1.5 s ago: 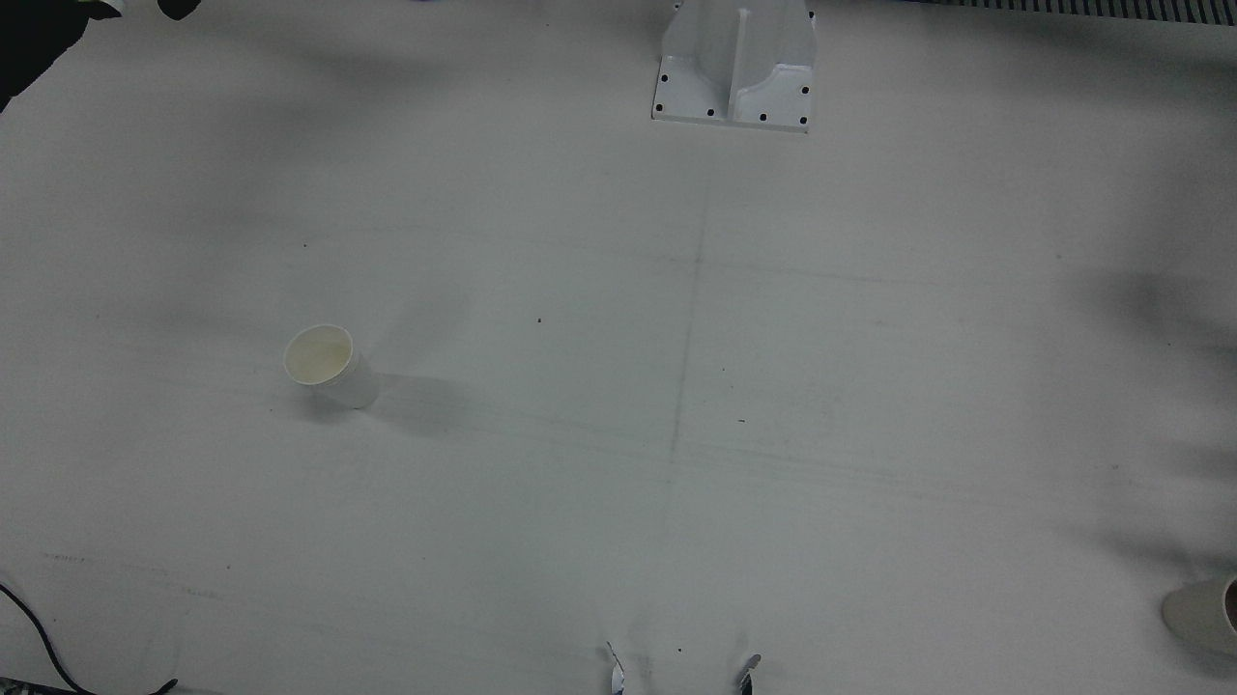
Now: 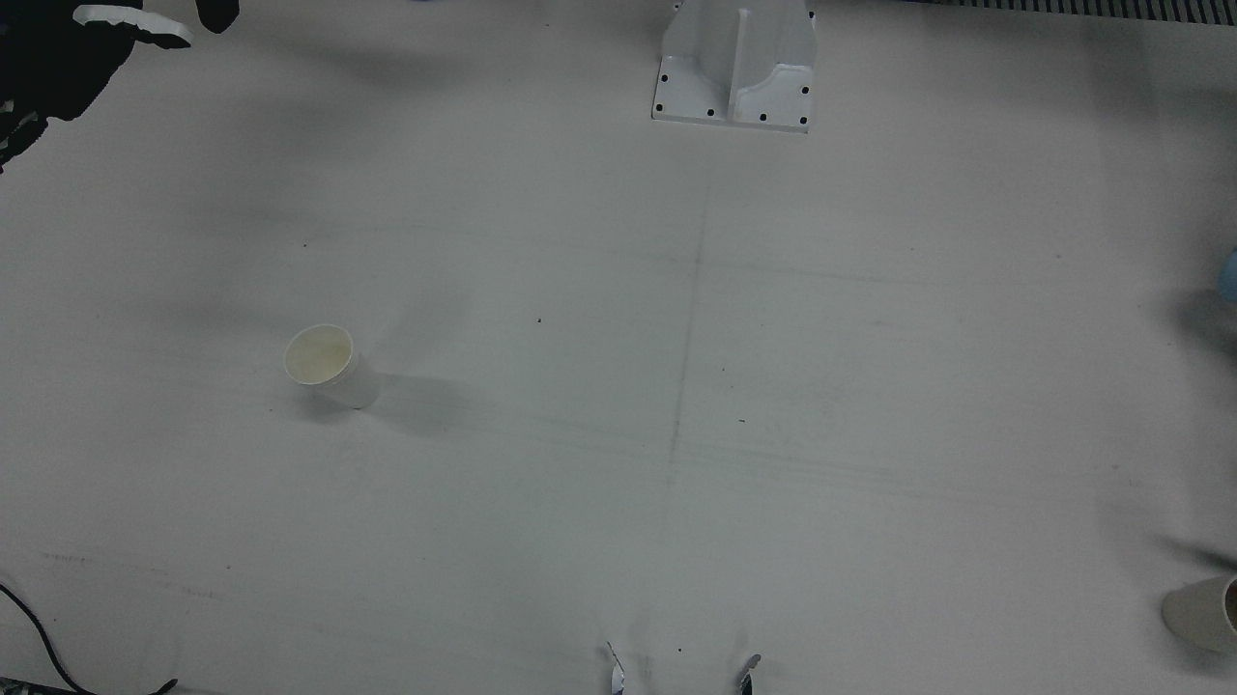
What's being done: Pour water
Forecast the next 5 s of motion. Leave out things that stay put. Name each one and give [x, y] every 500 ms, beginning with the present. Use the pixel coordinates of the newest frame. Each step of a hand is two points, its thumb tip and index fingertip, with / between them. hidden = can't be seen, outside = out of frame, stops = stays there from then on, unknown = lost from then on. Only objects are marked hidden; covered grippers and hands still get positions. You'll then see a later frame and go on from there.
grey-beige cup: [1206, 614] [1206, 614] [1206, 614] [1206, 614] [1206, 614] [1211, 608] [1217, 602] [1222, 586] [1228, 559] [1233, 532] [1234, 528]
left robot hand: [189, 41]/[0, 166] [192, 34]/[0, 163] [194, 27]/[0, 160] [196, 25]/[1, 161] [199, 29]/[2, 166] [207, 42]/[3, 184] [216, 56]/[3, 202] [246, 108]/[47, 251] [303, 205]/[143, 337] [360, 302]/[239, 422] [363, 305]/[244, 421]
right robot hand: outside outside [1183, 519]/[1235, 651] [1177, 526]/[1233, 658] [1164, 540]/[1228, 671] [1176, 550]/[1230, 664] [1189, 560]/[1233, 655] [1196, 566]/[1235, 651] outside outside outside

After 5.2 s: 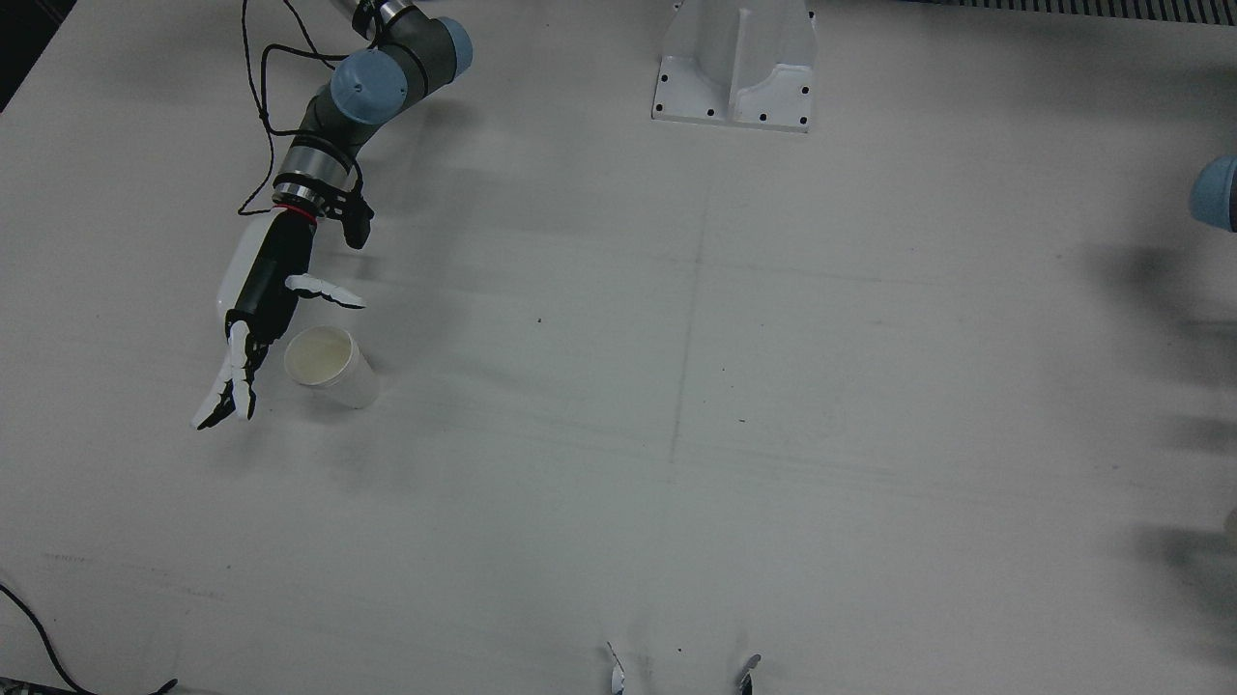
white paper cup: [331, 367] [331, 367] [331, 367] [331, 367] [332, 365] [331, 354] [307, 340] [321, 289] [387, 192] [453, 96] [464, 81]
grey-beige cup: [1235, 527] hidden hidden hidden hidden [1231, 535] [1031, 486] [849, 419] [749, 343] [648, 267] [639, 255]
left robot hand: [363, 305]/[245, 419] [363, 309]/[244, 419] [379, 319]/[267, 424] [389, 334]/[306, 424] [393, 347]/[341, 417] [388, 344]/[343, 391] [364, 337]/[322, 376] [376, 299]/[333, 332] [438, 226]/[391, 252] [500, 152]/[449, 171] [511, 140]/[458, 160]
right robot hand: outside outside outside outside outside [1218, 500]/[1235, 575] [1000, 449]/[1010, 524] [815, 379]/[811, 454] [733, 300]/[711, 377] [651, 221]/[611, 300] [645, 205]/[601, 288]

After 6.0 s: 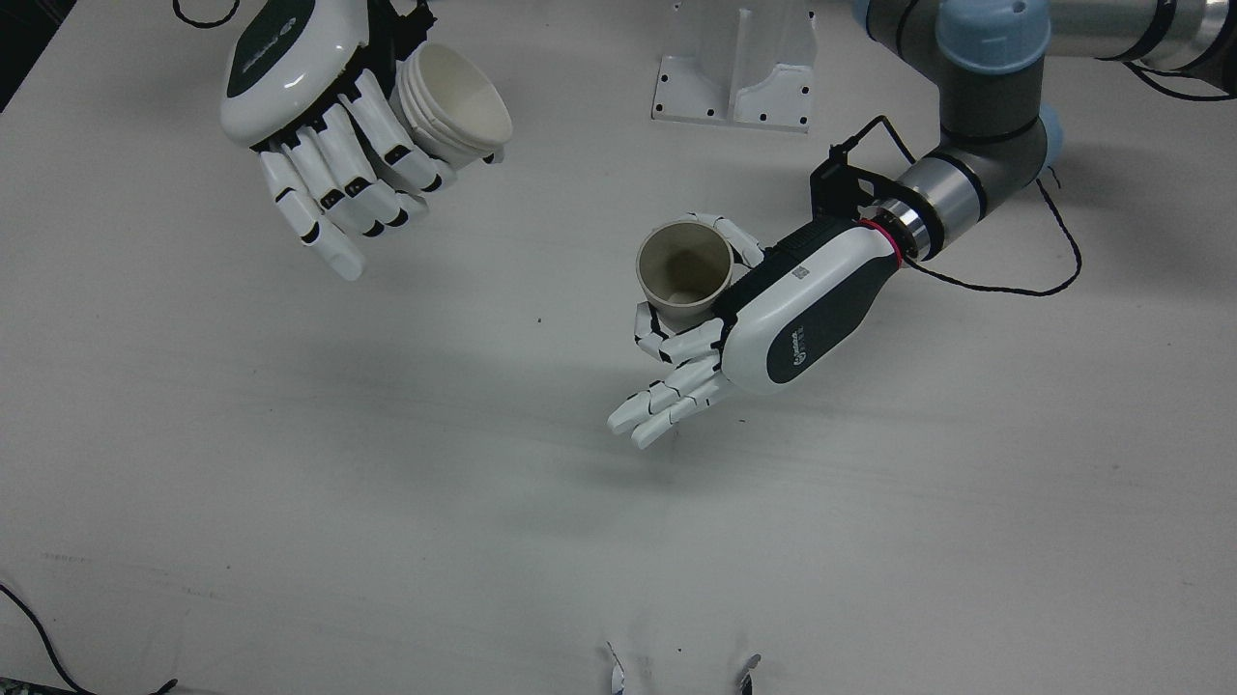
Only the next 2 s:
white paper cup: [448, 108] [287, 194] [238, 245] [252, 276] [293, 273]
grey-beige cup: [684, 274] [941, 422] hidden hidden hidden
left robot hand: [497, 156]/[441, 185] [363, 218]/[305, 252] [317, 257]/[263, 294] [323, 284]/[275, 320] [357, 281]/[312, 314]
right robot hand: [686, 216]/[644, 309] [896, 376]/[902, 461] outside outside outside

